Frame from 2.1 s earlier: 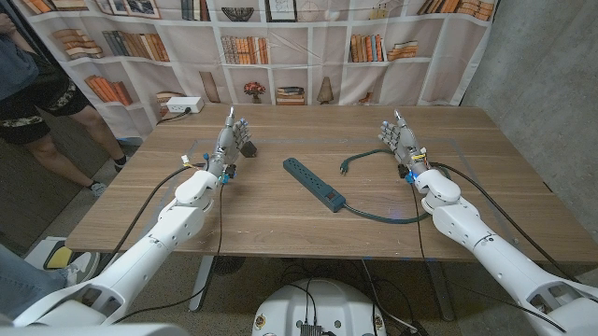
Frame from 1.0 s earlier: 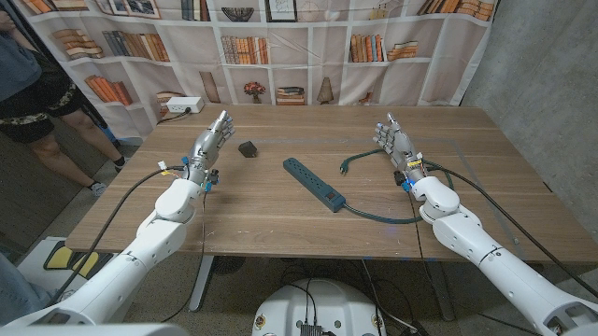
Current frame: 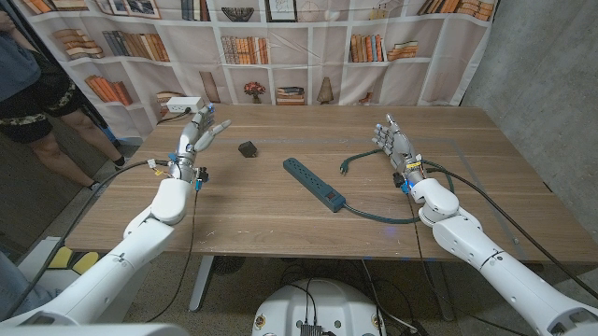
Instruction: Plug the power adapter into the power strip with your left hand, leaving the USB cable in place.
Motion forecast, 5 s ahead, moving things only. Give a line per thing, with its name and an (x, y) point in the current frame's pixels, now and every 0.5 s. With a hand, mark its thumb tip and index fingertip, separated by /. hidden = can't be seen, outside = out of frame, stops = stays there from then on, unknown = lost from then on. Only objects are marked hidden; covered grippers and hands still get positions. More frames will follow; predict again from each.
left robot hand: (230, 121)/(211, 106) (231, 124)/(212, 103) (231, 126)/(212, 100) (231, 128)/(214, 99) (229, 131)/(218, 100) (227, 132)/(222, 104) (229, 134)/(231, 111) (231, 138)/(235, 118) (233, 139)/(238, 122) (237, 143)/(243, 129) (240, 146)/(246, 132)

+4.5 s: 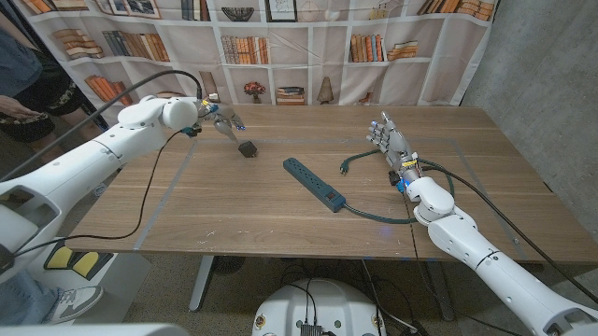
left robot hand: (237, 143)/(243, 129) (240, 146)/(246, 132) (242, 148)/(249, 136) (245, 151)/(252, 139) (244, 152)/(250, 140) (246, 155)/(252, 143) (247, 154)/(253, 144) stops

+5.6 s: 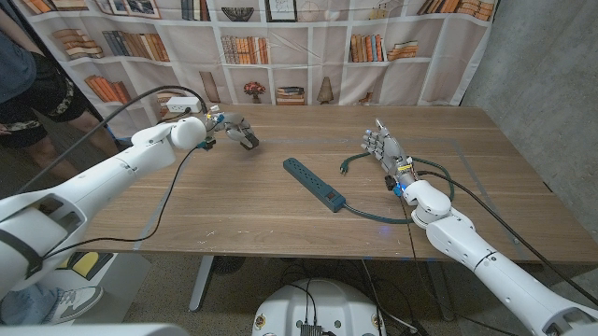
black power adapter: (249, 142) (259, 139) (269, 136) (275, 132) (279, 132) (283, 137) (288, 142) (291, 147) (292, 150) (294, 152) (297, 154)
left robot hand: (250, 147)/(254, 137) (260, 145)/(264, 134) (269, 143)/(274, 132) (273, 138)/(281, 127) (276, 138)/(286, 128) (279, 142)/(291, 134) (283, 147)/(296, 140) (285, 150)/(299, 144) (286, 152)/(300, 147) (288, 155)/(302, 150) (290, 157)/(304, 152)
right robot hand: (377, 119)/(367, 132) (381, 119)/(370, 131) (384, 118)/(372, 130) (387, 115)/(374, 126) (389, 111)/(377, 122) (390, 111)/(377, 121) (391, 114)/(379, 123) (392, 115)/(379, 124) stops

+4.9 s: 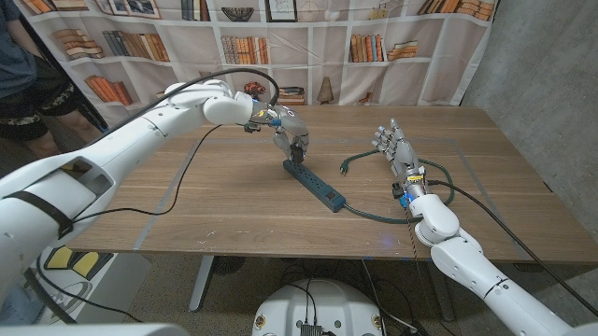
black power adapter: (296, 154) (300, 157) (302, 160) (302, 161) (302, 161) (300, 162) (301, 163) stops
left robot hand: (290, 157)/(304, 152) (294, 160)/(307, 155) (297, 164)/(310, 158) (297, 165)/(310, 159) (296, 165)/(309, 159) (294, 165)/(307, 160) (295, 167)/(308, 160) stops

